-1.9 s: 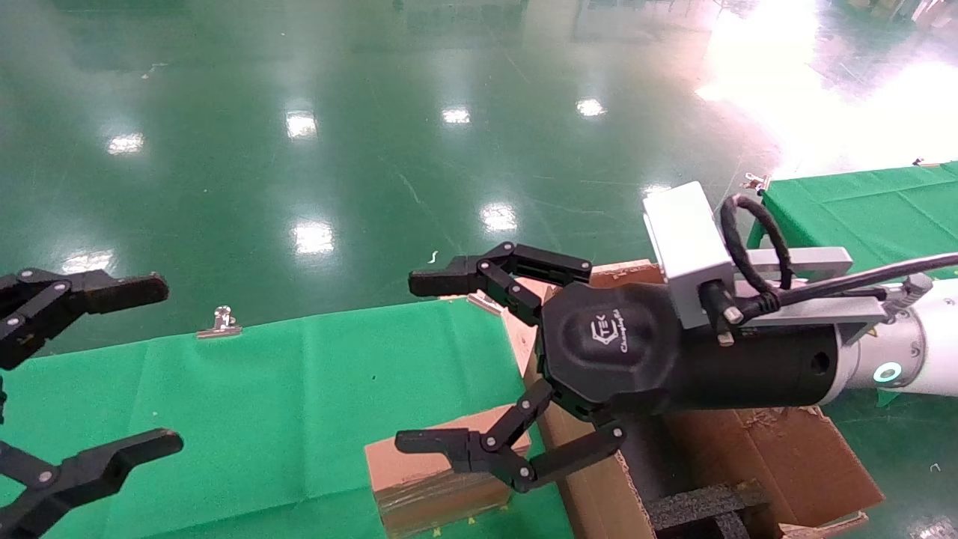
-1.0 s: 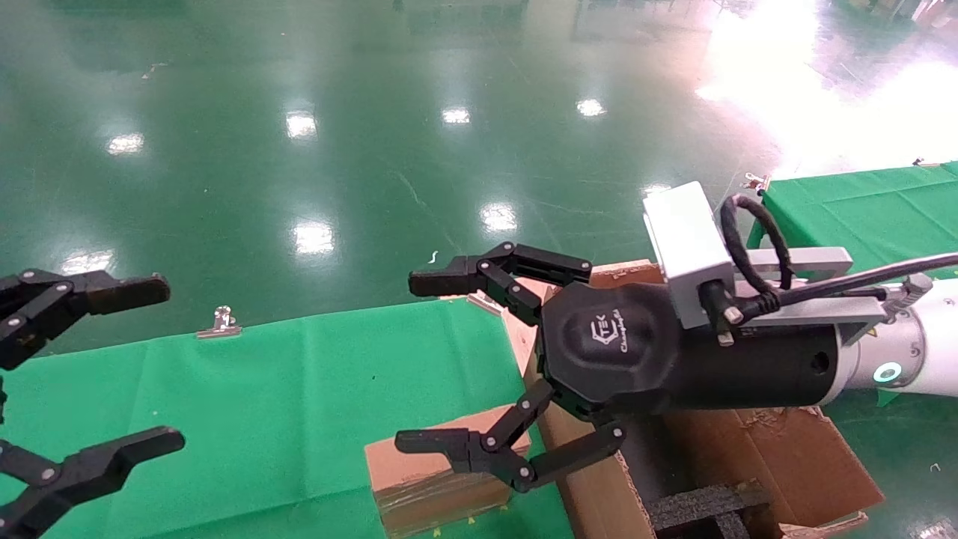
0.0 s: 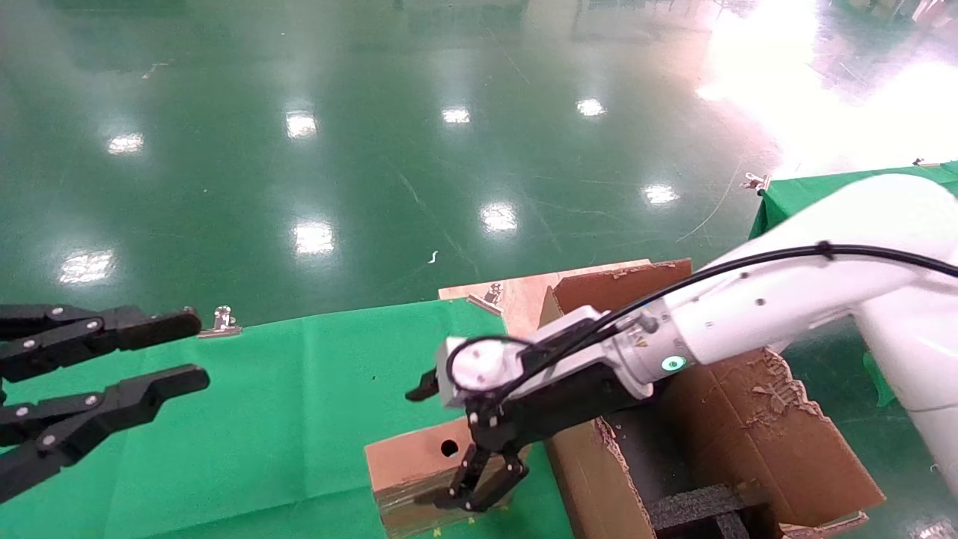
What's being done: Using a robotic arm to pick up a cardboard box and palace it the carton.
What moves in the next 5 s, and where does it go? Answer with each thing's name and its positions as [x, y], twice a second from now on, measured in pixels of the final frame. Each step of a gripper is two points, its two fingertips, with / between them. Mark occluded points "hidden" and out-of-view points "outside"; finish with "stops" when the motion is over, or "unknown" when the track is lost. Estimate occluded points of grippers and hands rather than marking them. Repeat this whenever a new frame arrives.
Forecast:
small cardboard box: [446, 472] [446, 472] [446, 472] [446, 473] [446, 468] [439, 414] [420, 299] [488, 259] [648, 284] [713, 310] [749, 331]
robot's left gripper: [52, 450]/[43, 381] [57, 422]/[55, 402] [57, 416]/[56, 407] [56, 434]/[50, 392] [41, 474]/[29, 367] [22, 503]/[8, 354] [17, 509]/[3, 352] stops
robot's right gripper: [410, 501]/[401, 418] [459, 495]/[437, 424] [467, 490]/[442, 423] [462, 487]/[441, 430] [454, 477]/[442, 445] [445, 432]/[439, 414] [434, 318]/[427, 300] [490, 274]/[485, 256] [647, 281]/[645, 263] [738, 335]/[739, 317] [739, 334]/[742, 319]

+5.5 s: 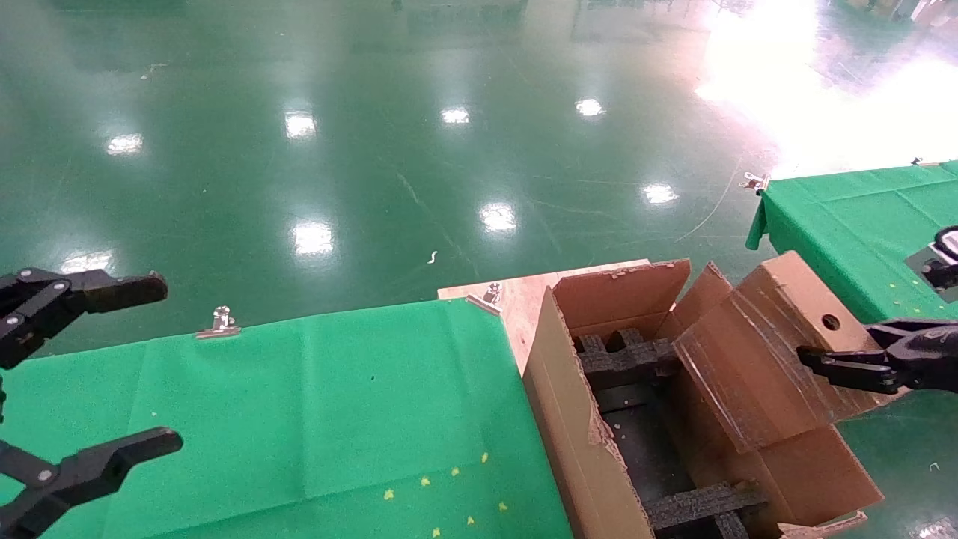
small cardboard box: [784, 353] [784, 361] [772, 383] [755, 396] [741, 406] [727, 412] [717, 419] [713, 424] [707, 429] [697, 435] [693, 437]
robot's right gripper: [767, 351]/[777, 342] [779, 357]/[791, 352] [761, 373]/[773, 370] [743, 387]/[754, 383] [728, 397]/[738, 393] [713, 404]/[723, 400] [698, 415]/[708, 411] [690, 423]/[699, 419] [687, 420]/[702, 414] [676, 391]/[705, 379] [627, 298]/[668, 279]

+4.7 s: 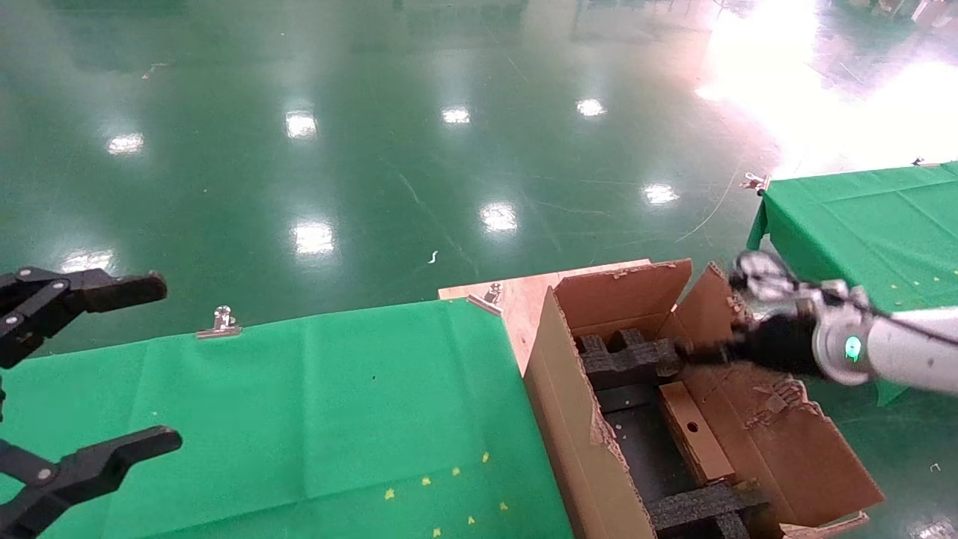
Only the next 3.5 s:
robot's right gripper: [662, 356]/[697, 341] [603, 274]/[646, 251] [581, 271]/[623, 246] [523, 303]/[559, 268] [458, 343]/[487, 292] [408, 387]/[427, 309] [397, 433]/[403, 315] [401, 442]/[404, 315]

